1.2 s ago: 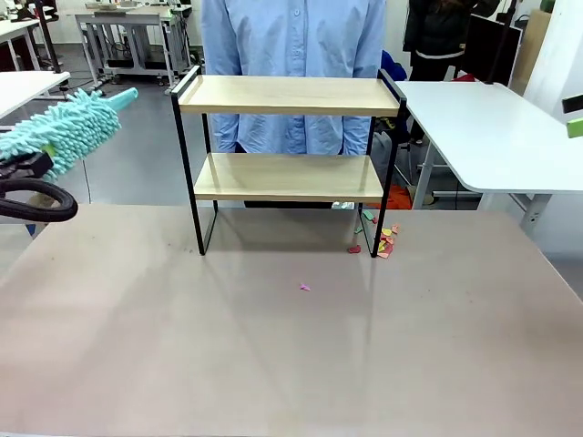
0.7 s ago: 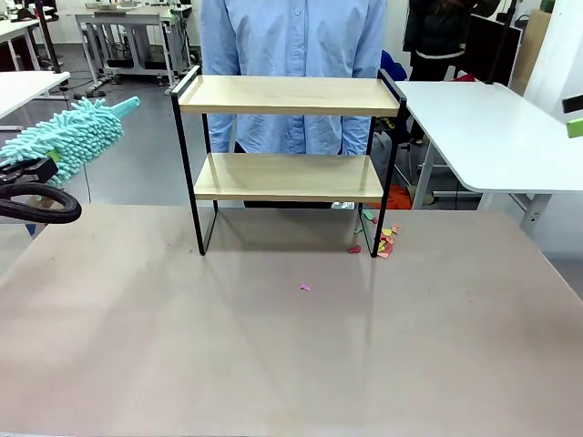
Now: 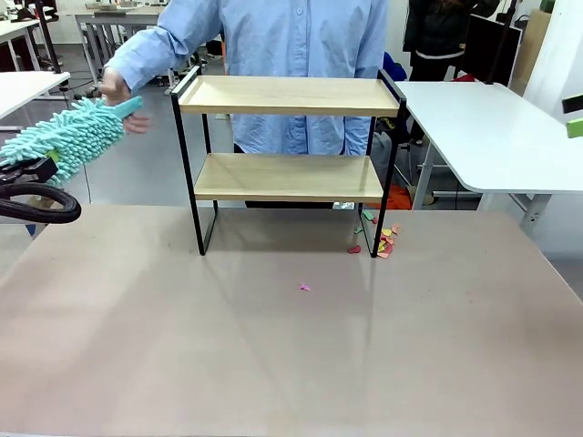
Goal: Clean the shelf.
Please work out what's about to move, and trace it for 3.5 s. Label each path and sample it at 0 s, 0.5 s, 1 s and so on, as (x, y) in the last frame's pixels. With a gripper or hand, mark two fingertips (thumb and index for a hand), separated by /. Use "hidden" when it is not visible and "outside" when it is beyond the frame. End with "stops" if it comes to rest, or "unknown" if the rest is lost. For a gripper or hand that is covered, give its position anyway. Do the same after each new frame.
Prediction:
turquoise microfiber duster: (66, 142) (69, 142) (73, 142) (77, 142) (80, 142) hidden hidden hidden
human hand: (100, 89)/(144, 130) (112, 104)/(133, 127) (117, 107)/(134, 127) (121, 107)/(136, 128) (125, 107)/(139, 128) outside outside outside
robot's left gripper: (57, 153)/(50, 153) (65, 156)/(37, 154) (47, 133)/(10, 134) outside outside outside stops

